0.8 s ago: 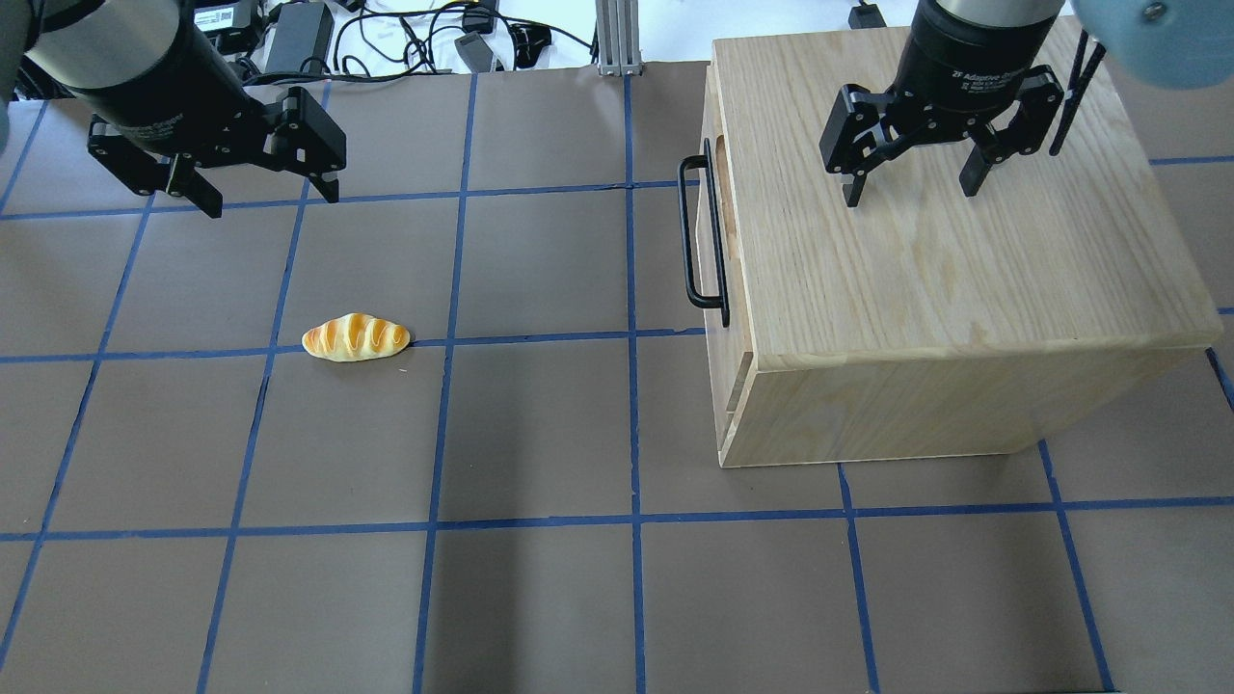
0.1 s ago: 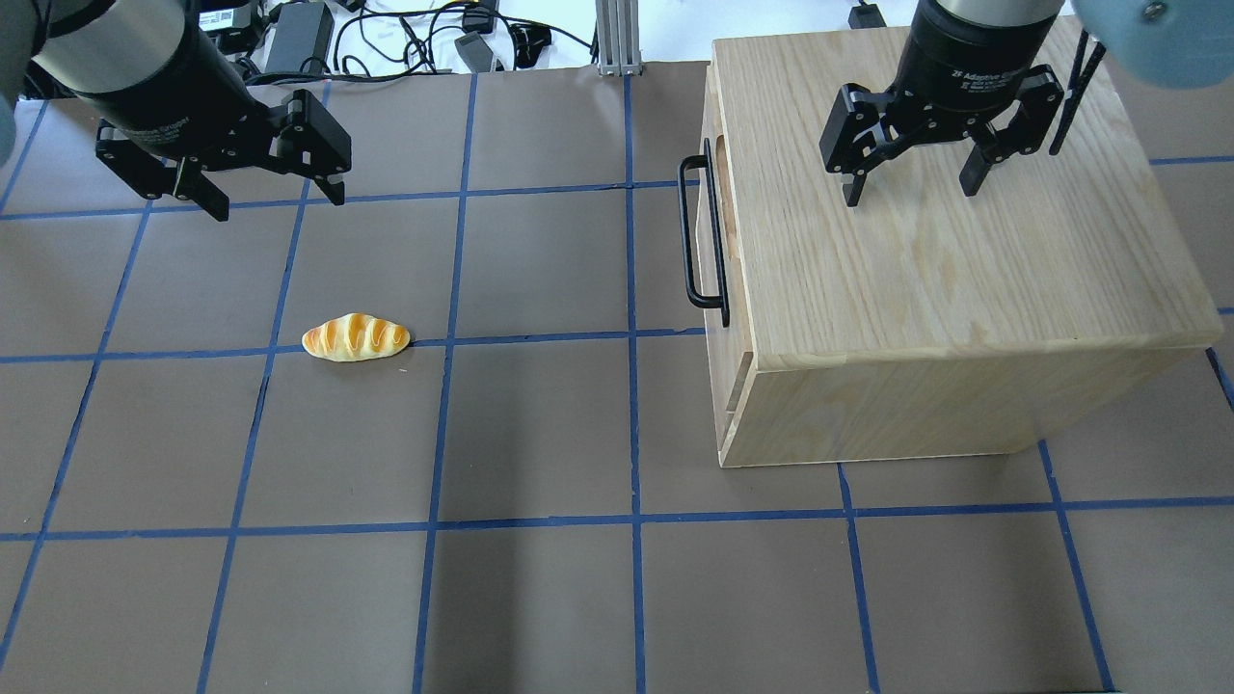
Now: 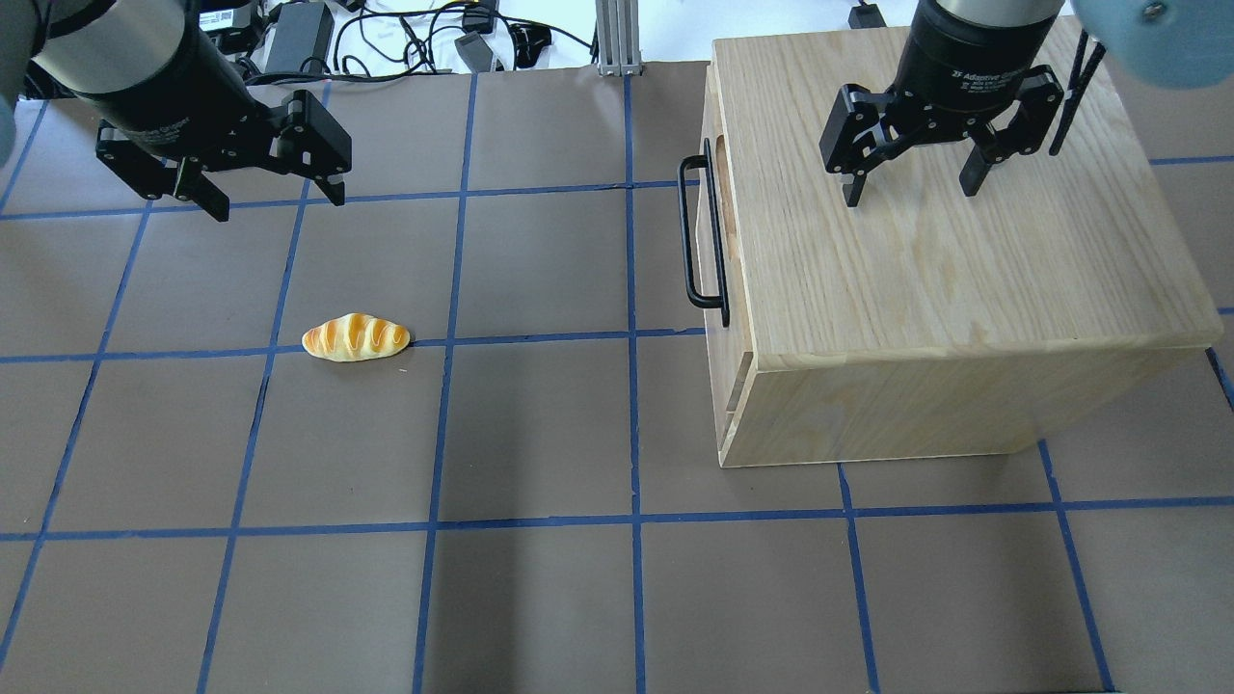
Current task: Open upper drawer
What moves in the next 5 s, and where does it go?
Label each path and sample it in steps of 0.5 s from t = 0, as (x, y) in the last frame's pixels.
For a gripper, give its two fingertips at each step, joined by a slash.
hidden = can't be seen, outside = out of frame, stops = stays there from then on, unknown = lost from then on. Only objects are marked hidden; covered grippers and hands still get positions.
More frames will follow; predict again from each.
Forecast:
wooden upper drawer with black handle: (843, 237) (843, 237) (843, 237) (843, 237) (843, 237) (843, 237) (843, 237) (843, 237) (799, 239) (749, 240) (662, 244)
robot's left gripper: (230, 212)/(337, 197) (231, 212)/(337, 198) (290, 218)/(391, 204) (441, 220)/(531, 202) (537, 220)/(620, 202) (576, 227)/(655, 208) (611, 235)/(689, 215) (625, 248)/(702, 231) (606, 251)/(682, 237) (542, 232)/(617, 211) (452, 224)/(525, 202)

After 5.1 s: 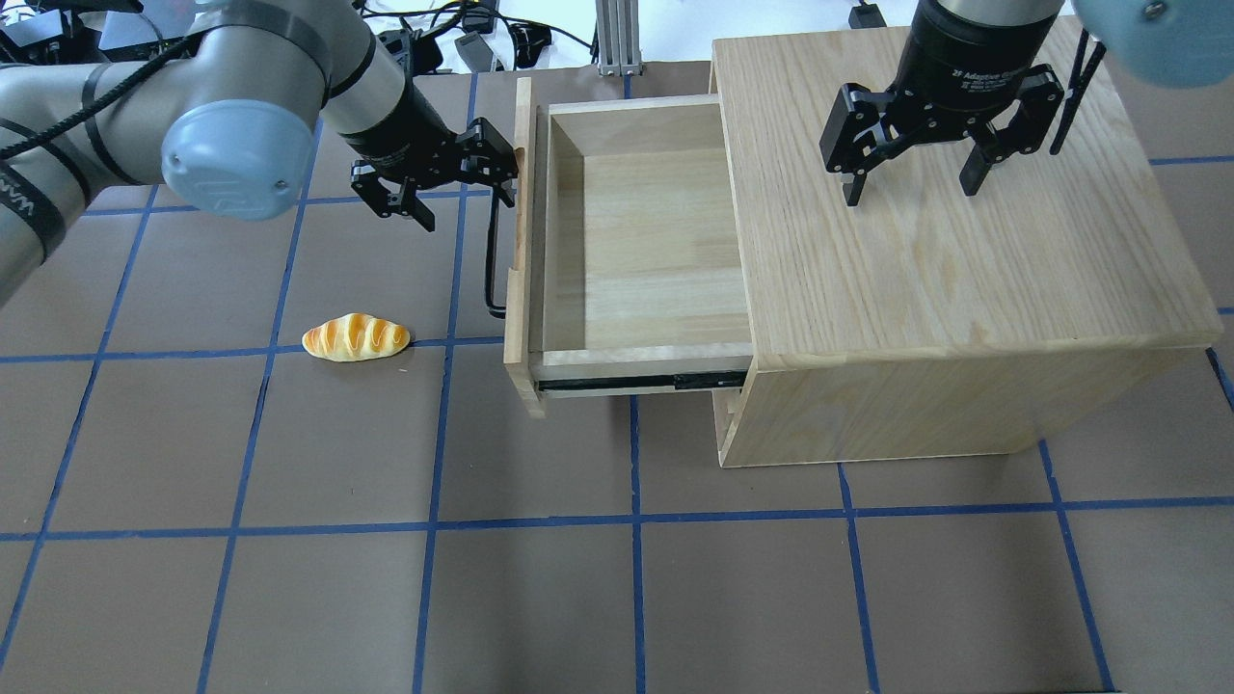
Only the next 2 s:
wooden upper drawer with black handle: (646, 245) (616, 247) stops
robot's left gripper: (438, 222)/(511, 200) (383, 200)/(460, 173) (311, 195)/(407, 171) (276, 235)/(379, 216) (274, 202)/(376, 183)

